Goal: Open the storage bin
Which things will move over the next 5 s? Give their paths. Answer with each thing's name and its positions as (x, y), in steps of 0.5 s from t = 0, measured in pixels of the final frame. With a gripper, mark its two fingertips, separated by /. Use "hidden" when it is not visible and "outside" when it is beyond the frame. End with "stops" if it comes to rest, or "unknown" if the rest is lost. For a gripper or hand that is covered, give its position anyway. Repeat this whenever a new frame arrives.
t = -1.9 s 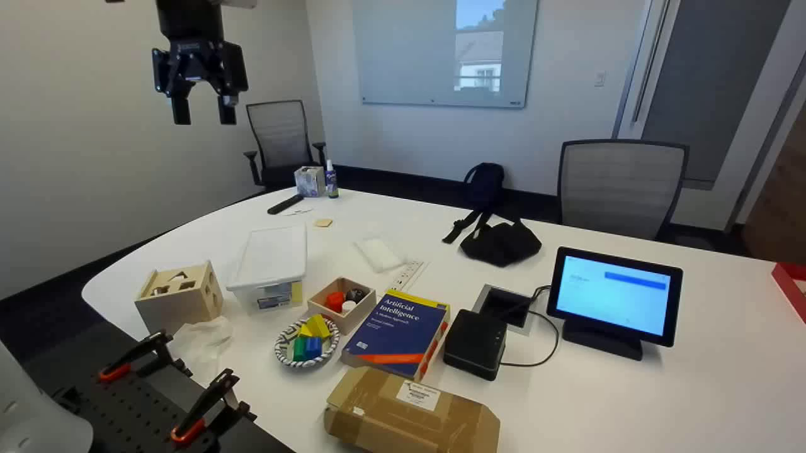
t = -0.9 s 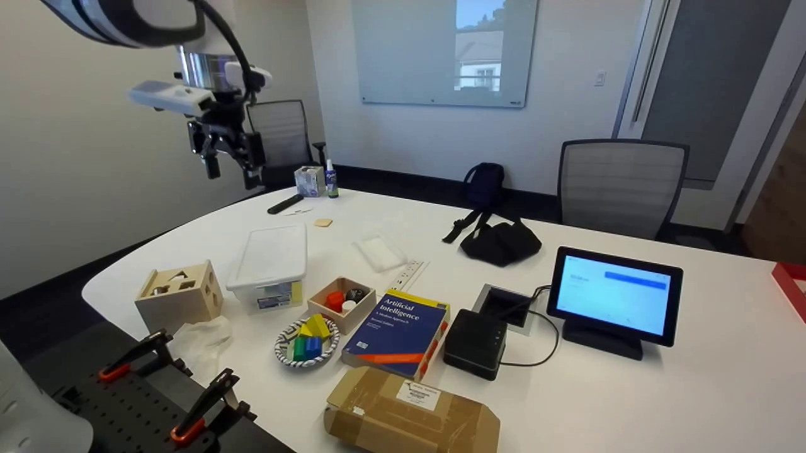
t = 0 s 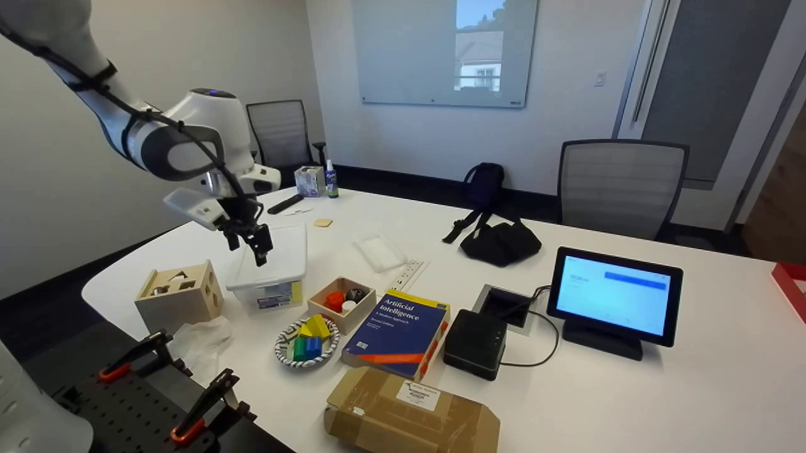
translucent white bin lid: (271, 254) (271, 254) (271, 254) (271, 254) (271, 254) (269, 253) (267, 252) (265, 250) (253, 252) stops
gripper: (262, 263)/(237, 249) (261, 279)/(237, 262) (274, 278)/(252, 259) (279, 288)/(258, 267) (279, 295)/(258, 273) (278, 292)/(257, 271) (274, 290)/(256, 271) (266, 285)/(256, 274) (249, 280)/(241, 273) (253, 280)/(246, 273) (257, 287)/(250, 279)

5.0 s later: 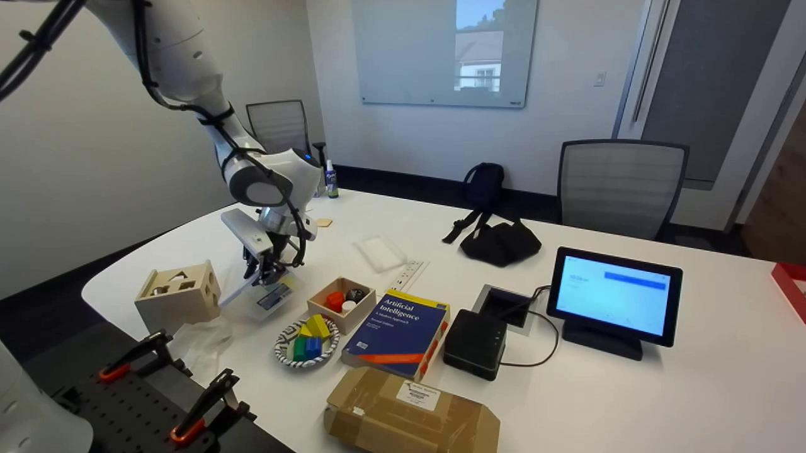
gripper: (257, 287)/(250, 279) (261, 284)/(254, 276) (261, 275)/(255, 268) (255, 278)/(249, 271) (263, 280)/(256, 273) (271, 271)/(266, 264) (269, 267)/(264, 258) (256, 264)/(252, 255) (263, 271)/(258, 263) (272, 277)/(259, 257) (276, 277)/(257, 258)

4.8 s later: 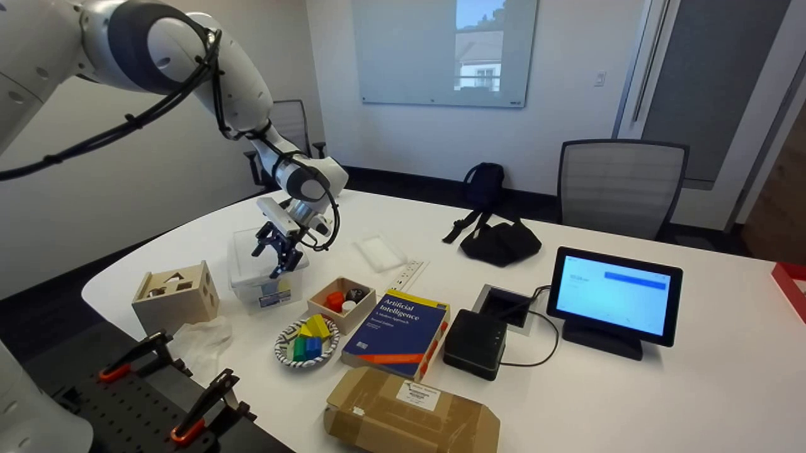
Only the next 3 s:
translucent white bin lid: (266, 253) (264, 247) (263, 242) (262, 236) stops
gripper: (273, 278)/(256, 258) (278, 274)/(258, 257) (274, 270)/(254, 253) (270, 261)/(249, 246) (264, 254)/(242, 239) (263, 252)/(241, 238) (267, 259)/(243, 245)

